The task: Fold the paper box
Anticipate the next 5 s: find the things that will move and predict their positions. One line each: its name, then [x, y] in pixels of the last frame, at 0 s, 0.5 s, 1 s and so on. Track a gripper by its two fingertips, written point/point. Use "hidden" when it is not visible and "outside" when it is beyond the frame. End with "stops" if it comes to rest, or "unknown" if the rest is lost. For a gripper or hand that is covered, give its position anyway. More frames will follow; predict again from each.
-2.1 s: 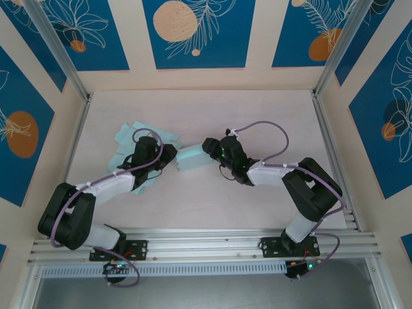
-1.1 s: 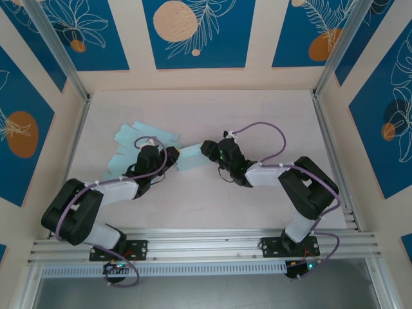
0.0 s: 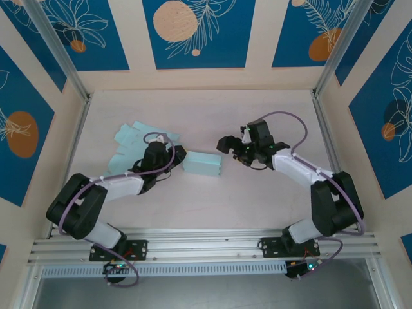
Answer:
robot's left gripper: [184, 153]/[185, 152] [185, 152]/[185, 152] [185, 152]/[185, 152] [182, 150]/[182, 150] [174, 158]/[182, 154] [175, 167]/[185, 161] [173, 177]/[183, 170] [180, 171]/[183, 168] [189, 176]/[190, 176] [185, 191]/[193, 191] [183, 178]/[195, 177]
robot's right gripper: [218, 148]/[233, 156] [221, 162]/[232, 169] [220, 162]/[225, 166] [219, 161]/[221, 162] [219, 156]/[221, 157] [217, 154]/[219, 155] [216, 154]/[218, 155] [216, 154]/[217, 155] [225, 160]/[227, 161] [240, 186]/[248, 189] [225, 172]/[240, 175]

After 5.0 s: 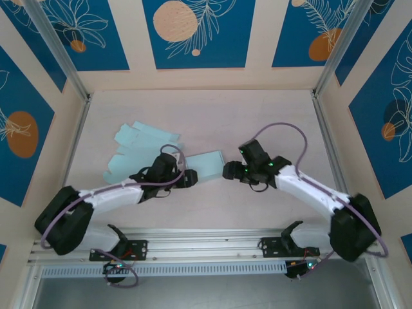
light blue folded paper box: [205, 167] [216, 155] [245, 137] stops
light blue die-cut box blank: [142, 156] [142, 156] [142, 156] [142, 157] [142, 158] [142, 159] [153, 157] [167, 155] [177, 153] [184, 151] [191, 149]
robot's left gripper: [183, 177]/[195, 176] [200, 171]/[207, 170] [225, 148]/[232, 146] [160, 124]/[177, 117] [111, 135]/[129, 125] [107, 133]/[125, 125] [126, 119]/[142, 122] [161, 109]/[167, 122] [174, 132]/[175, 134] [184, 136]/[184, 137] [191, 134]/[191, 134]
robot's right gripper: [227, 173]/[242, 176] [226, 160]/[237, 162] [251, 142]/[262, 147] [213, 138]/[230, 142] [173, 154]/[187, 159] [172, 148]/[173, 148] [201, 133]/[201, 133] [200, 134]/[201, 133] [204, 135]/[204, 135] [216, 134]/[221, 133] [215, 120]/[222, 122]

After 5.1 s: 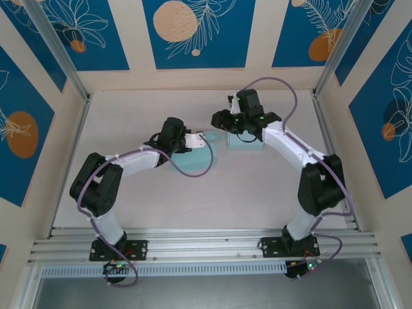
light blue die-cut box blank: [192, 149] [191, 147] [190, 146] [190, 148] [189, 153] [190, 159] [192, 160] [194, 150] [194, 151] [192, 162] [192, 162]
robot's left gripper: [191, 134]/[191, 134] [191, 131]/[191, 132] [190, 128]/[190, 129] [191, 126]/[192, 136] [185, 130]/[185, 130] [185, 142]/[185, 142] [189, 139]/[189, 146] [191, 136]/[191, 136] [192, 132]/[192, 133] [189, 144]/[189, 144] [188, 145]/[188, 145]
robot's right gripper: [212, 122]/[220, 124] [202, 125]/[211, 129] [200, 124]/[208, 130] [200, 124]/[202, 126] [199, 125]/[207, 131] [221, 129]/[231, 135] [227, 139]/[238, 145] [225, 142]/[236, 148] [222, 148]/[232, 153] [222, 163]/[232, 167] [213, 164]/[223, 168]

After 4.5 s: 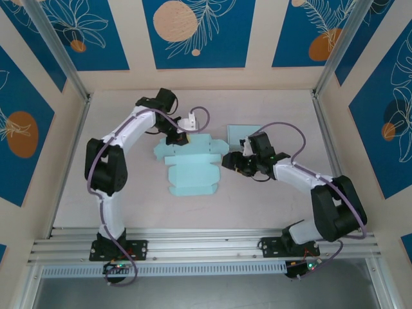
light blue die-cut box blank: [192, 162] [192, 162] [192, 163] [193, 162] [194, 162] [194, 160] [194, 154] [194, 152] stops
robot's left gripper: [189, 142]/[189, 142] [189, 145]/[189, 145] [187, 143]/[187, 143] [188, 140]/[188, 141] [190, 141]/[190, 141] [191, 139]/[191, 139] [189, 136]/[190, 136] [190, 134]/[190, 135] [190, 132]/[191, 133] [189, 130]/[189, 134] [185, 126]/[186, 135]
robot's right gripper: [222, 163]/[232, 168] [213, 165]/[224, 169] [210, 160]/[218, 163] [209, 158]/[216, 160] [204, 159]/[212, 160] [208, 159]/[218, 162] [231, 144]/[241, 149] [227, 117]/[233, 120] [222, 129]/[231, 129] [219, 130]/[222, 129] [217, 131]/[218, 131]

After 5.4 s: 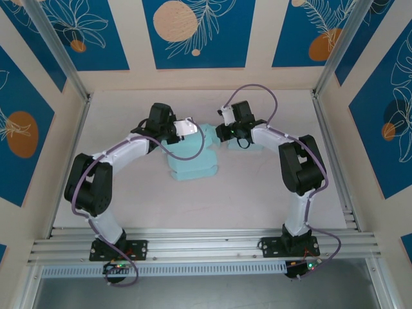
robot's left gripper: [184, 126]/[185, 127] [186, 130]/[186, 130] [184, 133]/[184, 133] [186, 132]/[186, 132] [186, 130]/[186, 130] [186, 129]/[186, 129] [185, 131]/[185, 131] [184, 130]/[184, 130] [184, 131]/[184, 131] [177, 116]/[187, 133] [143, 114]/[167, 117]
robot's right gripper: [217, 132]/[218, 131] [216, 135]/[218, 135] [227, 129]/[231, 130] [225, 119]/[229, 120] [212, 130]/[215, 131] [210, 132]/[213, 133] [205, 133]/[210, 133] [202, 132]/[208, 131] [203, 133]/[207, 132] [207, 136]/[208, 136] [210, 141]/[211, 141]

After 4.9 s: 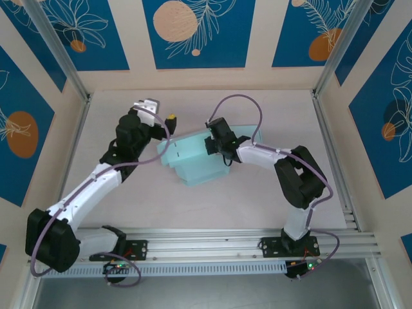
light blue die-cut box blank: [196, 154] [198, 158] [197, 155] [196, 158] [192, 159] [191, 160] stops
robot's left gripper: [147, 108]/[171, 115] [147, 134]/[167, 132] [150, 143]/[169, 141] [160, 143]/[177, 139] [138, 157]/[157, 150] [156, 167]/[171, 158] [161, 161]/[174, 153] [169, 154]/[179, 149] [170, 153]/[182, 150] [137, 131]/[152, 131] [141, 148]/[151, 146]

